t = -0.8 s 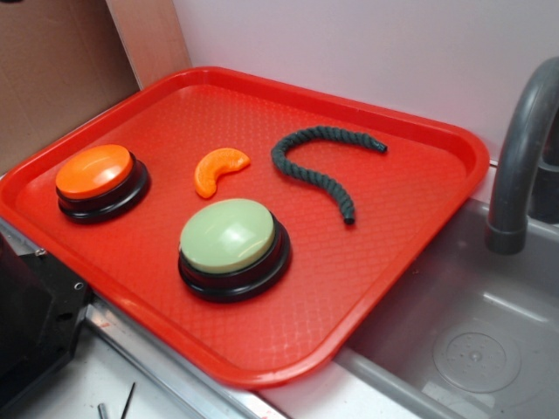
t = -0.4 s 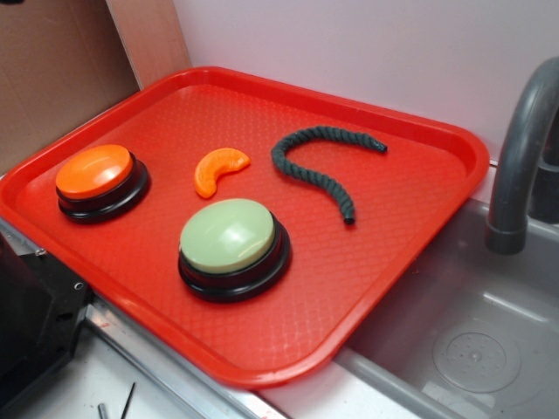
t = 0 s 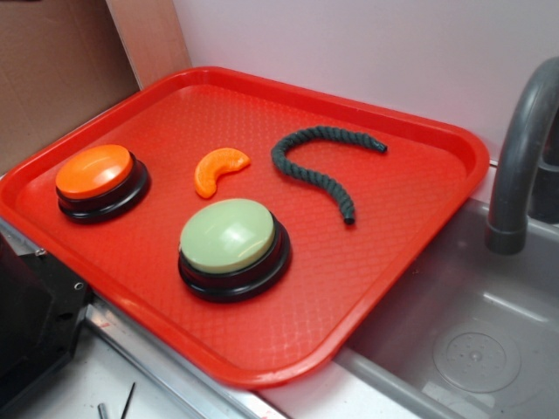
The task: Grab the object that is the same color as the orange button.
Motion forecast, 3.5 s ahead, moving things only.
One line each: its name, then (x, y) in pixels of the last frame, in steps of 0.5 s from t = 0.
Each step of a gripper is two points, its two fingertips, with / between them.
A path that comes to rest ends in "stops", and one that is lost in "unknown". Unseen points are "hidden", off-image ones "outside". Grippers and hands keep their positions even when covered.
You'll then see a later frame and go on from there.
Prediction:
orange toy fruit slice: (218, 168) (218, 168) (218, 168) (218, 168) (218, 169) (225, 169) (208, 136) (157, 43)
robot's right gripper: outside/(24, 7) (47, 36)/(113, 33) (139, 96)/(197, 100) (186, 148)/(239, 158) (201, 178)/(248, 194) (222, 178)/(249, 187) (209, 158)/(236, 165) (152, 49)/(181, 49)

